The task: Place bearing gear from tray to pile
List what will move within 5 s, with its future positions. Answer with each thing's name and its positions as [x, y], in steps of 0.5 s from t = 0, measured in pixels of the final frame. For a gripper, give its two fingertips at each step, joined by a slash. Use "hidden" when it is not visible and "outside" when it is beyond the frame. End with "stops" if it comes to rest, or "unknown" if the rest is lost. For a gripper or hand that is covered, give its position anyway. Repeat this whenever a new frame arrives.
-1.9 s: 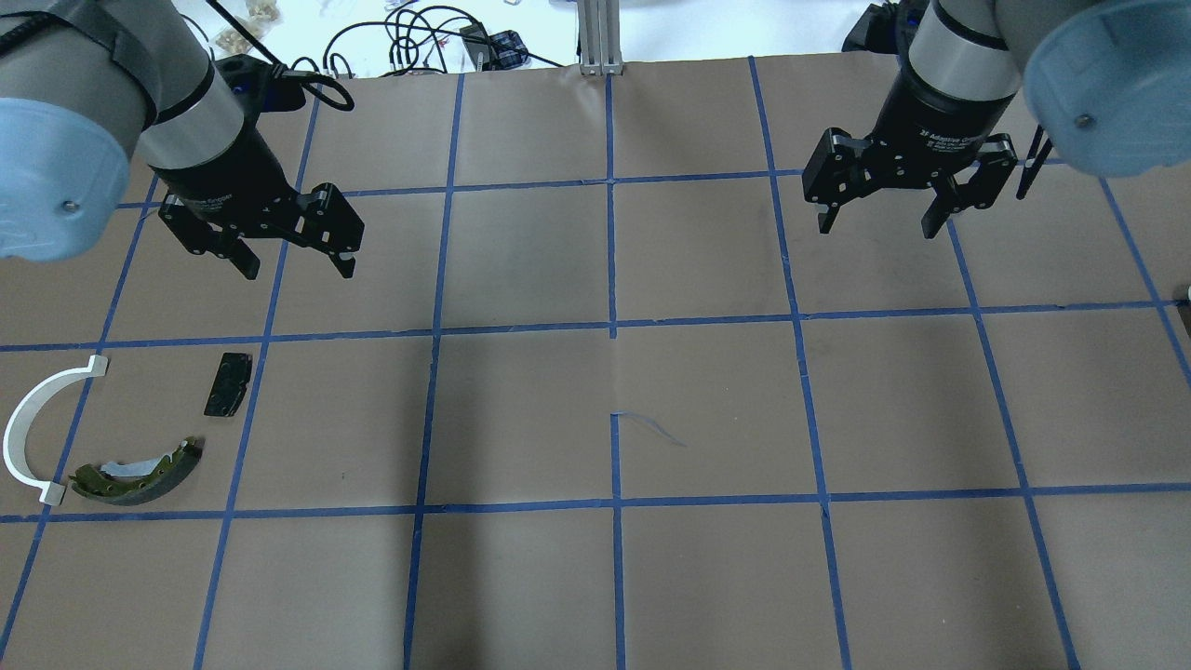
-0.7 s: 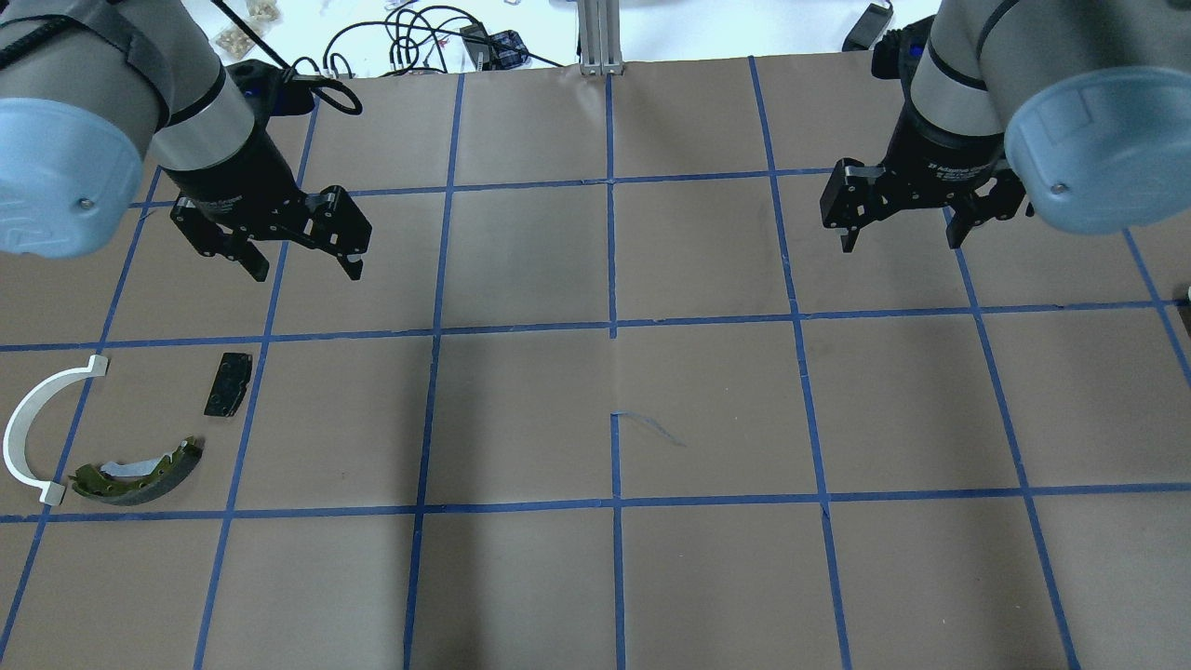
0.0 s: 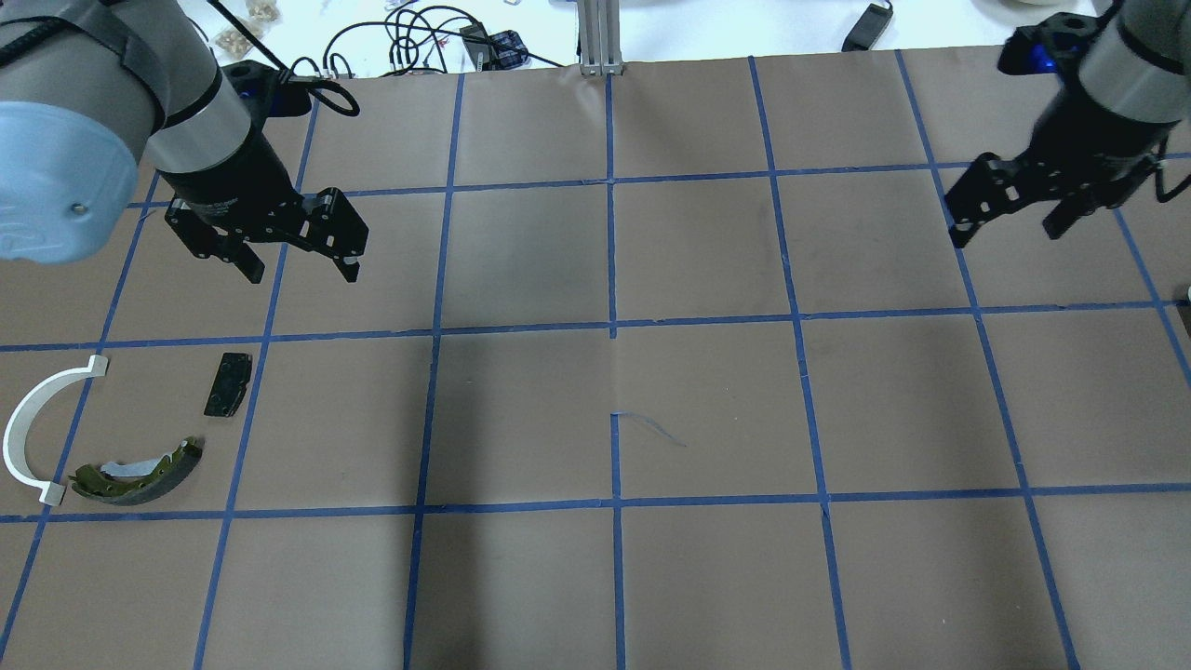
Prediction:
robot's left gripper: [265, 277]/[352, 275] [264, 274]/[351, 273] [263, 274]/[350, 272] [283, 276]/[370, 267] [262, 281]/[354, 271] [239, 275]/[333, 271] [236, 283]/[328, 283] stops
robot's right gripper: [966, 239]/[1056, 228] outside outside outside outside outside outside outside outside outside [1166, 257]/[1181, 248]

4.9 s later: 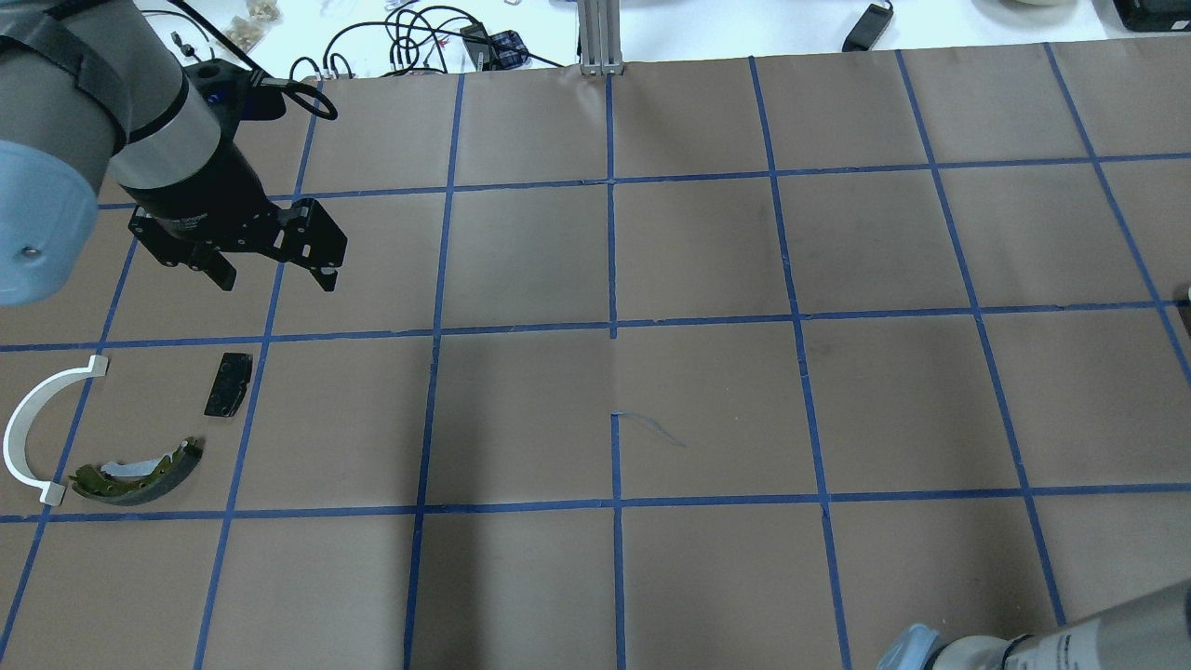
small black bearing gear: hidden [934, 249] [767, 292] [616, 333] [598, 348] [581, 363] stops
robot's left gripper: [238, 283]/[330, 284] [234, 285]/[326, 285] [240, 273]/[330, 273] [252, 278]/[339, 278] [276, 290]/[359, 288] [349, 286]/[427, 288] [455, 293]/[527, 299] [504, 315]/[571, 323] [528, 333]/[590, 342] [544, 341]/[599, 351] [556, 352]/[590, 359]
robot's right gripper: outside [963, 246]/[981, 240] [734, 289]/[753, 288] [604, 340]/[622, 340] [582, 354]/[620, 354] [692, 288]/[763, 277] [965, 253]/[1036, 228] outside outside outside outside

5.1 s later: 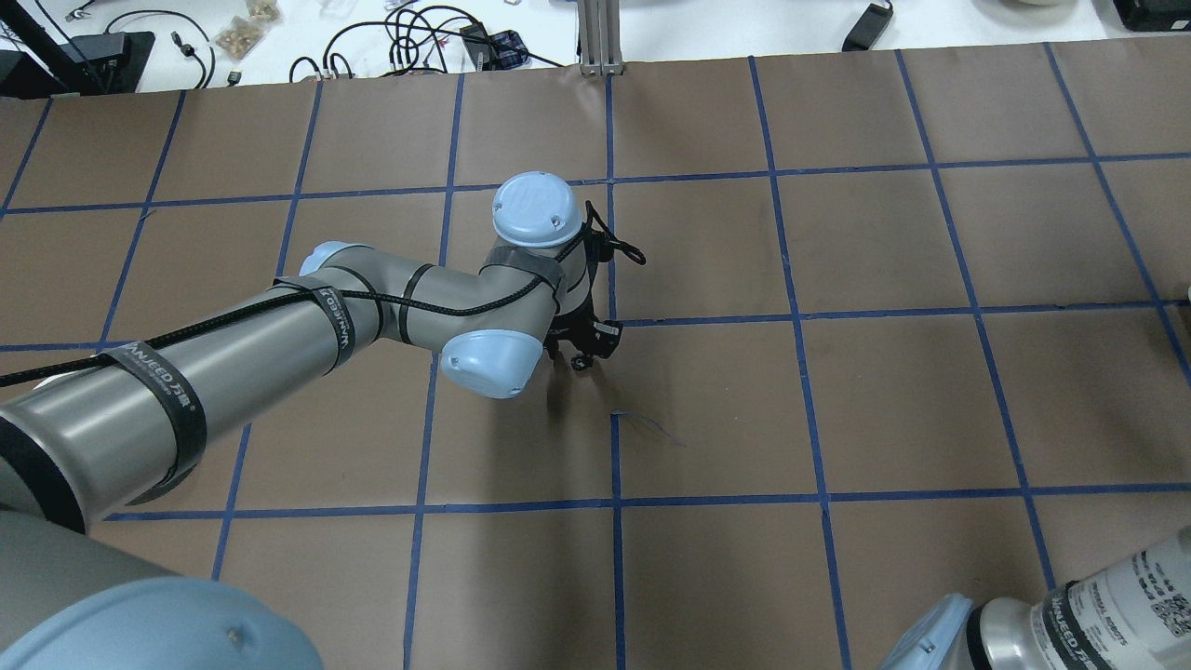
small black bearing gear: [581, 363] [579, 361] [472, 345] [353, 327] [233, 308] [178, 340] [162, 373] [177, 391] [184, 400] stops
small black bearing gear: hidden hidden hidden hidden [821, 346] [693, 378] [582, 401] [566, 398] stops
robot's left gripper: [556, 354]/[590, 360] [565, 356]/[582, 359] [523, 319]/[539, 322] [369, 265]/[386, 267] [226, 290]/[242, 292] [156, 341]/[171, 341] [158, 372]/[173, 372] [174, 391]/[190, 391] [132, 376]/[190, 378] [161, 296]/[226, 299] [318, 264]/[384, 268]
robot's right gripper: outside outside outside [1117, 309]/[1138, 306] [861, 342]/[881, 343] [676, 387]/[695, 387] [582, 407]/[600, 408] [549, 394]/[597, 395] [619, 336]/[690, 329] [786, 270]/[867, 251] [819, 212]/[918, 207]

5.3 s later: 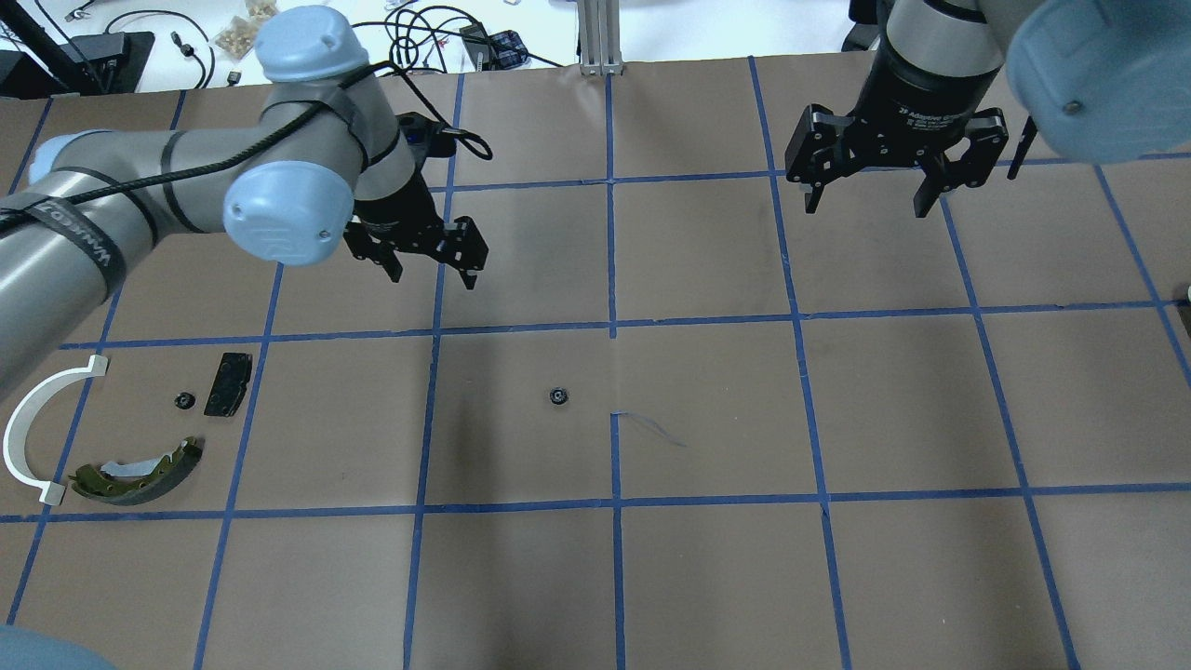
small black bearing gear: [558, 396] [558, 396] [558, 396] [558, 396] [558, 396] [558, 396] [532, 379] [460, 347] [293, 325] [156, 357] [138, 383]
robot's left gripper: [398, 277]/[465, 283] [470, 322]/[537, 329] [508, 367]/[572, 371] [520, 391]/[582, 397] [535, 398]/[577, 402] [540, 398]/[574, 402] [546, 395]/[562, 397] [461, 345]/[477, 347] [282, 314]/[298, 316] [150, 354]/[165, 356] [129, 382]/[143, 385]

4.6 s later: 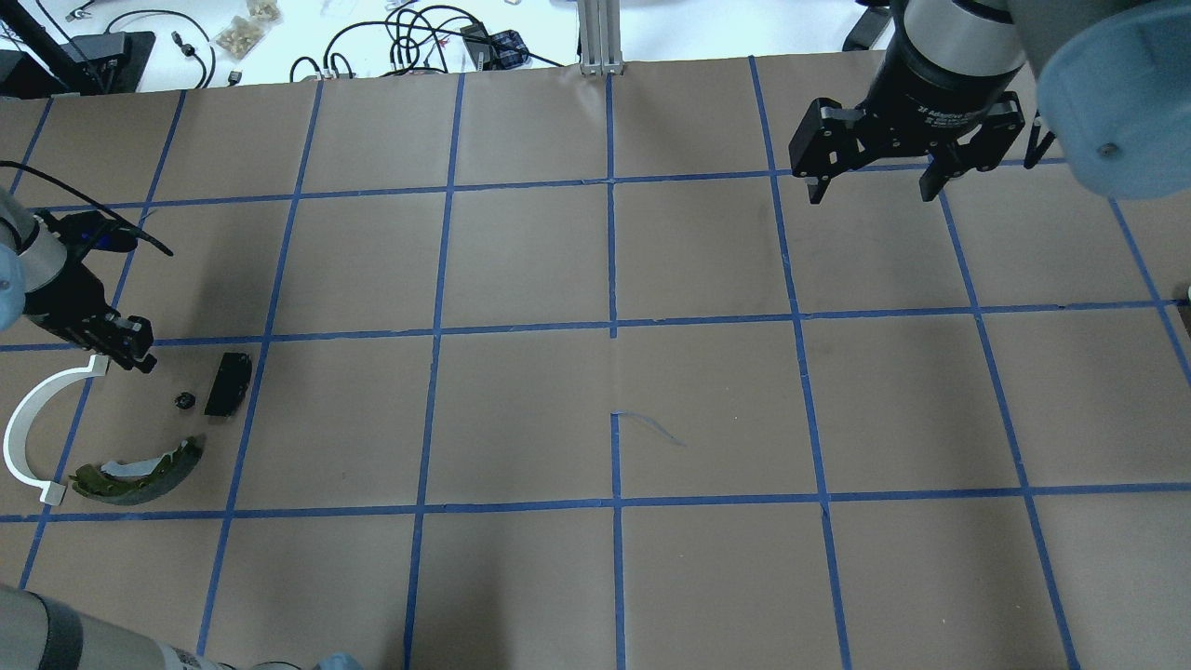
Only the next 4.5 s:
small black bearing gear: [141, 367] [140, 385] [151, 395] [158, 397] stops
robot's left gripper: [138, 363]/[153, 365] [133, 385]/[147, 387] [143, 395]/[157, 397] [148, 398]/[162, 400] [140, 394]/[172, 398] [98, 342]/[158, 345] [143, 253]/[216, 250] [247, 227]/[327, 229] [314, 245]/[397, 255] [296, 257]/[379, 267]

